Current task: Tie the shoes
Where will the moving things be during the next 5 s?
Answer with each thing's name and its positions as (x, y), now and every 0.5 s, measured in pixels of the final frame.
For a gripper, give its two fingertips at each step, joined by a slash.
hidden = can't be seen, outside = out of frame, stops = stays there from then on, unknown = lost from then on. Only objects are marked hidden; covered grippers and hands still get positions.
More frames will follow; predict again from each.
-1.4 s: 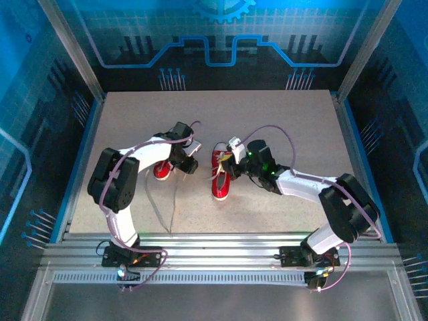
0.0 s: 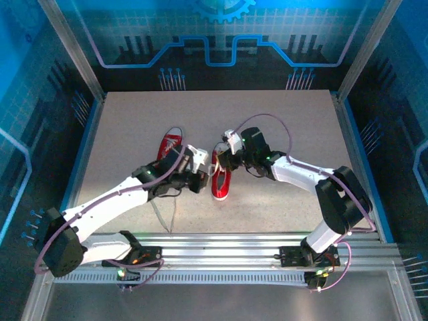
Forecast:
white shoelace: (216, 168) (218, 172) (219, 176) (220, 178) (220, 176) (220, 176) (219, 176) (221, 175) (225, 173) (225, 175) (224, 177)
robot's left gripper: (207, 178)/(207, 178) (228, 181)/(236, 186) (197, 157)/(205, 159) (209, 160)/(215, 161) (214, 161)/(214, 161) (214, 159)/(214, 159) (214, 158)/(214, 158) (213, 158)/(213, 158) (212, 161)/(212, 161) (208, 167)/(208, 167) (207, 168)/(208, 168)
robot's right gripper: (218, 158)/(218, 158) (220, 161)/(220, 161) (217, 168)/(217, 168) (214, 168)/(214, 168) (213, 172)/(215, 168) (226, 186)/(231, 180) (226, 195)/(231, 190) (232, 184)/(232, 184) (243, 177)/(243, 177) (246, 182)/(246, 182) (235, 172)/(239, 166)

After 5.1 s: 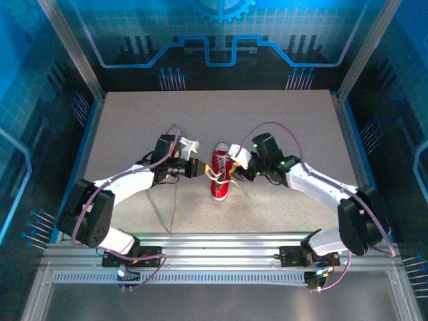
robot's left gripper: (208, 168)/(208, 168) (209, 166)/(209, 167) (208, 164)/(208, 164) (205, 164)/(205, 164) (204, 161)/(207, 162) (217, 167)/(219, 174) (225, 173)/(226, 180) (225, 175)/(225, 177) (222, 171)/(222, 171) (220, 160)/(223, 170) (218, 160)/(221, 170)
robot's right gripper: (231, 172)/(234, 164) (223, 177)/(223, 168) (221, 169)/(221, 169) (224, 167)/(224, 166) (226, 164)/(226, 164) (227, 165)/(227, 165) stops

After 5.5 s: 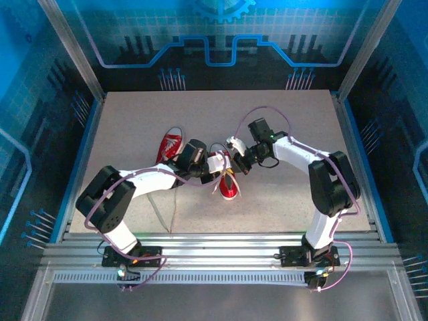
robot's left gripper: (221, 165)/(223, 172) (222, 168)/(222, 169) (224, 166)/(224, 166) (223, 168)/(223, 168) (224, 168)/(224, 168) (223, 169)/(223, 169) (224, 166)/(225, 170) (205, 158)/(210, 168) (207, 171)/(211, 180) (213, 174)/(213, 174) (227, 182)/(227, 182)
robot's right gripper: (227, 169)/(227, 168) (228, 170)/(228, 169) (226, 172)/(228, 169) (231, 163)/(234, 161) (226, 168)/(229, 166) (227, 169)/(227, 169) (229, 166)/(230, 166) (229, 166)/(229, 166) (229, 166)/(229, 166) (229, 164)/(229, 164) (225, 161)/(225, 161)

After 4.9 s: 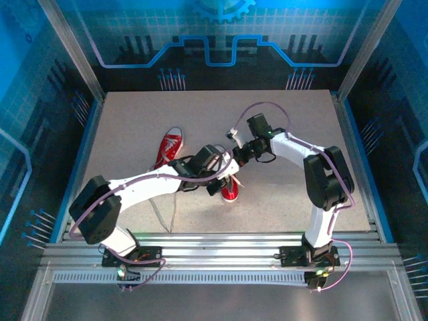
robot's left gripper: (225, 182)/(225, 182) (230, 184)/(232, 186) (229, 175)/(236, 181) (205, 156)/(213, 158) (213, 162)/(220, 160) (219, 165)/(226, 163) (221, 162)/(221, 162) (215, 172)/(215, 172) (210, 176)/(210, 176) (208, 177)/(208, 177) (206, 172)/(211, 171)
robot's right gripper: (226, 161)/(226, 161) (222, 160)/(222, 160) (222, 156)/(227, 153) (238, 166)/(245, 164) (234, 187)/(241, 185) (231, 184)/(236, 183) (237, 181)/(237, 181) (245, 174)/(245, 174) (245, 173)/(245, 173) (248, 176)/(248, 176) (239, 175)/(239, 174)

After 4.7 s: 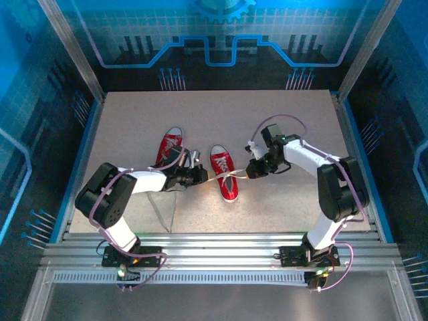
robot's left gripper: (208, 177)/(208, 177) (204, 168)/(211, 168) (208, 171)/(216, 174) (220, 179)/(226, 183) (222, 179)/(228, 182) (224, 178)/(224, 178) (220, 181)/(220, 181) (220, 181)/(220, 181) (221, 181)/(221, 181) (216, 178)/(224, 182) (222, 165)/(228, 174)
robot's right gripper: (248, 176)/(248, 176) (234, 176)/(238, 174) (247, 172)/(252, 171) (242, 174)/(247, 174) (232, 176)/(237, 176) (234, 173)/(235, 173) (234, 174)/(237, 174) (233, 175)/(237, 175) (233, 172)/(238, 172) (242, 179)/(248, 179) (245, 180)/(252, 181)

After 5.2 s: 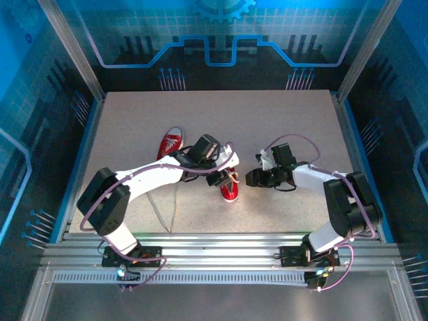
robot's left gripper: (224, 168)/(228, 178) (228, 169)/(231, 178) (228, 172)/(229, 173) (227, 170)/(227, 171) stops
robot's right gripper: (245, 181)/(252, 182) (240, 182)/(247, 183) (242, 181)/(248, 181) (237, 183)/(241, 183) (232, 174)/(237, 175) (230, 172)/(235, 173) (231, 167)/(235, 168) (241, 168)/(245, 170) (234, 179)/(238, 181) (230, 172)/(234, 174) (229, 171)/(233, 172)

